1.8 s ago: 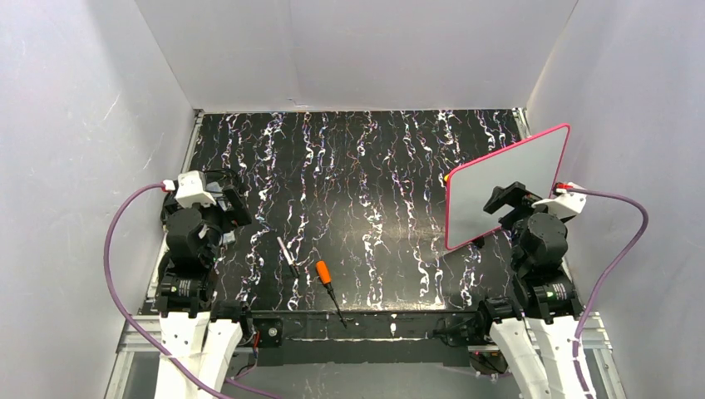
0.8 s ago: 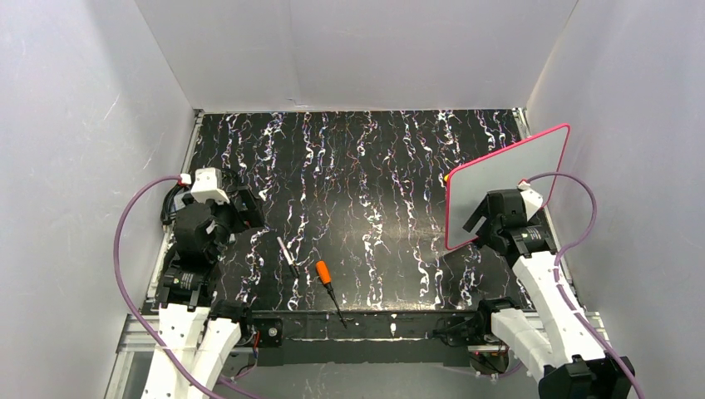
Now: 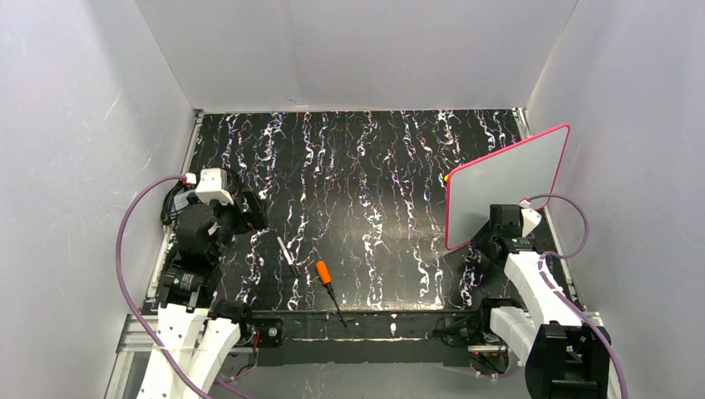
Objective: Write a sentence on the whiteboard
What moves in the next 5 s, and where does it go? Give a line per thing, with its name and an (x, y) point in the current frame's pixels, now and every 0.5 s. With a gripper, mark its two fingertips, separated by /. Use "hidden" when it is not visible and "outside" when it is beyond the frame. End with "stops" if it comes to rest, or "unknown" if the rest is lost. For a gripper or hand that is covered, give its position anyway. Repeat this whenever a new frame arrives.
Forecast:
robot's right gripper: (479, 241)/(494, 254) (472, 241)/(479, 246) (468, 244)/(474, 247) (478, 233)/(490, 241) (471, 227)/(481, 232) (465, 228)/(474, 232) (457, 225)/(465, 228) (463, 222)/(475, 228) (456, 229)/(468, 233) (455, 227)/(464, 230) (456, 226)/(463, 228)

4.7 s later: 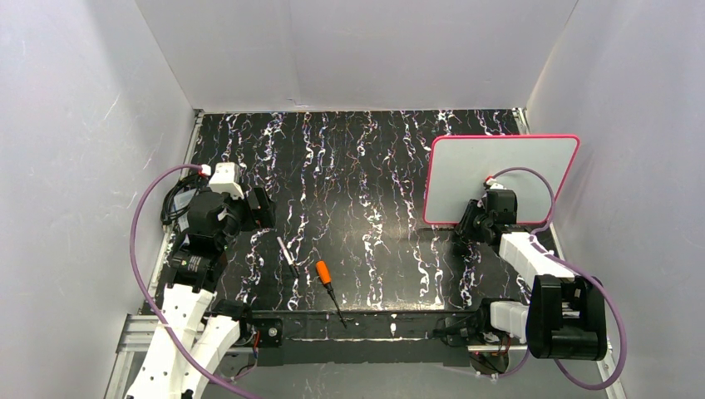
pink-framed whiteboard: (499, 180) (499, 181) (499, 182) (497, 184) (494, 185) (480, 186) (453, 186) (415, 187) (400, 189) stops
robot's left gripper: (240, 202)/(275, 201) (241, 202)/(275, 201) (241, 202)/(275, 201) (241, 202)/(275, 201) (241, 202)/(275, 201) (241, 202)/(275, 201) (242, 202)/(276, 202) (242, 202)/(276, 202) (246, 204)/(280, 204) (272, 217)/(301, 219) (271, 254)/(294, 244)
robot's right gripper: (456, 227)/(463, 229) (456, 223)/(463, 226) (454, 223)/(460, 226) (446, 222)/(451, 224) (443, 222)/(447, 223) (431, 225)/(435, 226) (406, 226)/(409, 227) (375, 231)/(378, 231) (365, 234)/(368, 234) (357, 241)/(371, 240) (358, 243)/(373, 241)

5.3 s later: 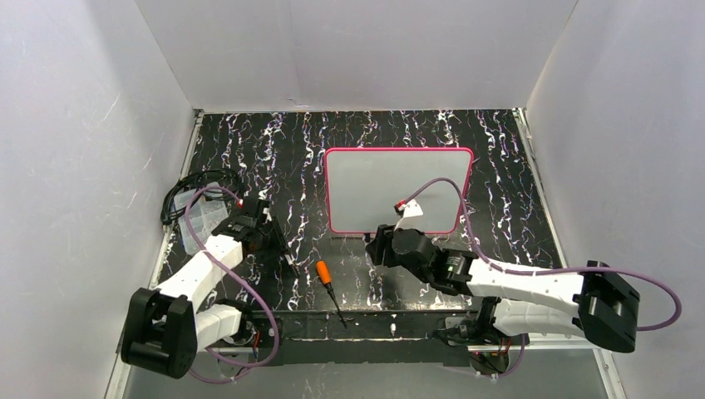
white marker: (287, 256) (284, 257) (282, 257) (289, 253) (312, 230) (329, 243) (336, 253) (341, 256) (350, 254) (354, 253) (361, 247)
black marker cap: (295, 271) (290, 272) (286, 272) (289, 267) (307, 245) (323, 257) (329, 266) (332, 269) (338, 268) (339, 268) (345, 262)
robot's left gripper: (279, 256)/(289, 251) (279, 257)/(285, 254) (279, 257)/(282, 257) (284, 246)/(286, 246) (309, 236)/(311, 237) (332, 265)/(333, 266) (335, 268)/(336, 270) (334, 268)/(336, 271) (334, 264)/(343, 278) (335, 266)/(344, 280) (344, 274)/(345, 276)
robot's right gripper: (367, 246)/(382, 243) (378, 243)/(394, 241) (382, 247)/(398, 244) (376, 247)/(400, 243) (358, 233)/(379, 227) (340, 240)/(350, 235) (334, 255)/(338, 253) (336, 257)/(337, 257) (355, 235)/(356, 234) stops

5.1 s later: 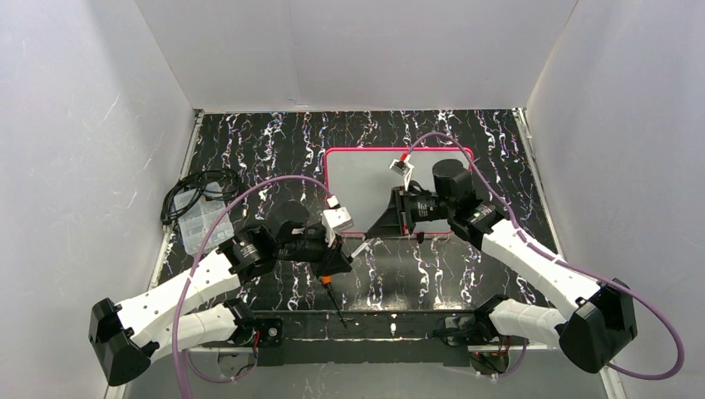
white marker: (363, 245) (374, 240) (378, 236) (388, 216) (403, 209) (408, 208) (396, 197) (364, 200) (353, 183) (354, 175) (354, 174)
black marker cap: (348, 259) (356, 255) (359, 250) (335, 266) (300, 244) stops
robot's left gripper: (349, 266)/(351, 268) (355, 259)/(356, 261) (358, 254)/(359, 257) (340, 272)/(341, 274) (297, 240)/(299, 241) (288, 249)/(292, 248) (290, 220)/(313, 221) (312, 179)/(330, 184) (324, 179)/(332, 182) (330, 182)/(333, 184) (330, 183)/(332, 184)
robot's right gripper: (368, 232)/(368, 232) (379, 231)/(380, 230) (386, 224)/(386, 224) (399, 205)/(400, 205) (418, 201)/(419, 201) (423, 203)/(425, 202) (425, 189)/(427, 188) (371, 197)/(373, 195) (361, 181)/(363, 180) (358, 175)/(361, 174) (357, 175)/(360, 174)

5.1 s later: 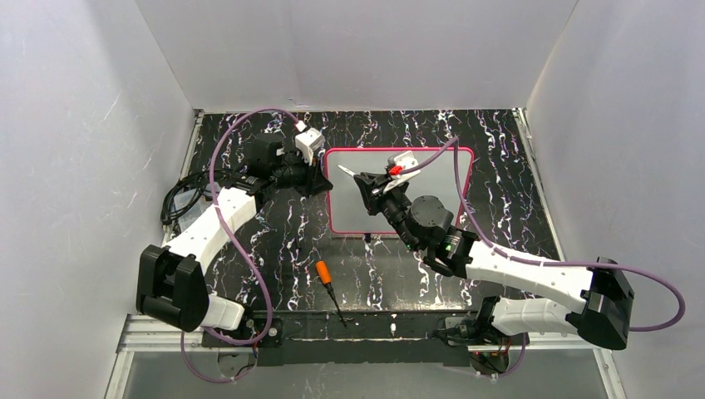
robot's right gripper: (357, 174)/(359, 173) (356, 171)/(358, 170) (357, 171)/(360, 170) (359, 180)/(361, 179) (356, 171)/(359, 170) (360, 168)/(362, 168) (366, 172)/(368, 171) (359, 175)/(361, 175) (365, 181)/(367, 180) (371, 179)/(373, 178) (370, 177)/(372, 176)

